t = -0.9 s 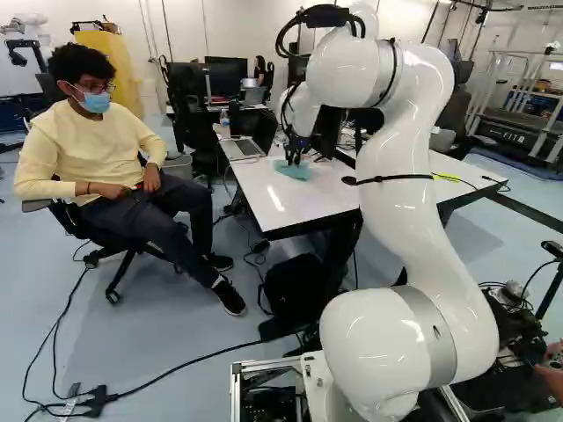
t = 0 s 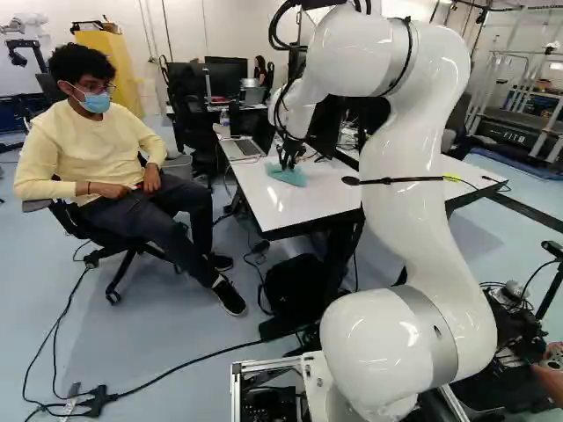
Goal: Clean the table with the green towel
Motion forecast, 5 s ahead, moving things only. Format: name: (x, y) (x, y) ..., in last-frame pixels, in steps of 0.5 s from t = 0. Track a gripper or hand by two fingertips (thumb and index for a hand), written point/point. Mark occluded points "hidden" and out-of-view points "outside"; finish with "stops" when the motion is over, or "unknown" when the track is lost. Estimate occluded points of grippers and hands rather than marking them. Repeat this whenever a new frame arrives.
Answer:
green towel: (286, 174) (296, 176) (307, 177) (310, 175) (313, 173) (316, 171) (317, 169) (317, 167) (318, 166) (328, 171) (342, 173)
operator's left hand (as seen in image): (545, 367)/(532, 367) (545, 366)/(533, 366) (545, 366)/(531, 365) (546, 365)/(532, 364) (547, 364)/(533, 364) (547, 363)/(534, 363) (545, 362)/(532, 361) (542, 359)/(529, 358) stops
operator's right hand (as seen in image): (553, 351)/(545, 354) (553, 350)/(545, 354) (553, 350)/(545, 353) (554, 350)/(546, 352) (555, 349)/(547, 351) (556, 349)/(548, 349) (554, 347)/(546, 348) stops
robot's right gripper: (283, 172)/(286, 172) (295, 174)/(298, 174) (306, 175)/(309, 175) (311, 171)/(314, 171) (311, 167)/(314, 167) (315, 163)/(318, 164) (313, 160)/(316, 160) (313, 157)/(317, 157) (315, 157)/(318, 157) (324, 162)/(328, 162) (339, 164)/(342, 164)

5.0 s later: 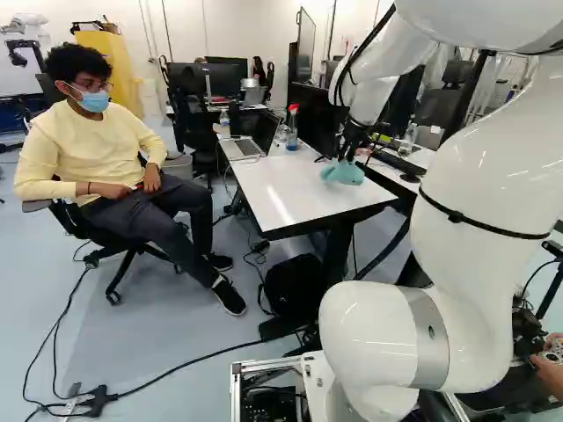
green towel: (342, 173) (350, 180) (357, 187) (364, 193) stops
seated person's right hand (as seen in image): (143, 184)/(146, 192) (143, 184)/(146, 192) (143, 184)/(146, 192) (143, 184)/(146, 192) (143, 184)/(146, 192) (143, 184)/(146, 192) (143, 184)/(146, 192) (144, 181)/(146, 188) (117, 138)/(112, 145) (106, 109)/(99, 114) (111, 108)/(105, 109)
operator's left hand (as seen in image): (543, 357)/(530, 357) (543, 357)/(530, 356) (543, 356)/(530, 355) (543, 356)/(530, 354) (541, 353)/(528, 348) (545, 345)/(522, 347) (543, 344)/(522, 350) (538, 342)/(521, 349) (537, 343)/(522, 350) (537, 345)/(522, 350) (535, 348)/(521, 356)
robot's right gripper: (339, 164)/(342, 164) (351, 163)/(355, 164) (363, 164)/(367, 164) (356, 162)/(376, 165) (349, 158)/(385, 164) (349, 158)/(385, 164) (346, 159)/(381, 165) (339, 162)/(374, 167) (328, 166)/(363, 170) (315, 172)/(350, 175) (303, 180)/(339, 181)

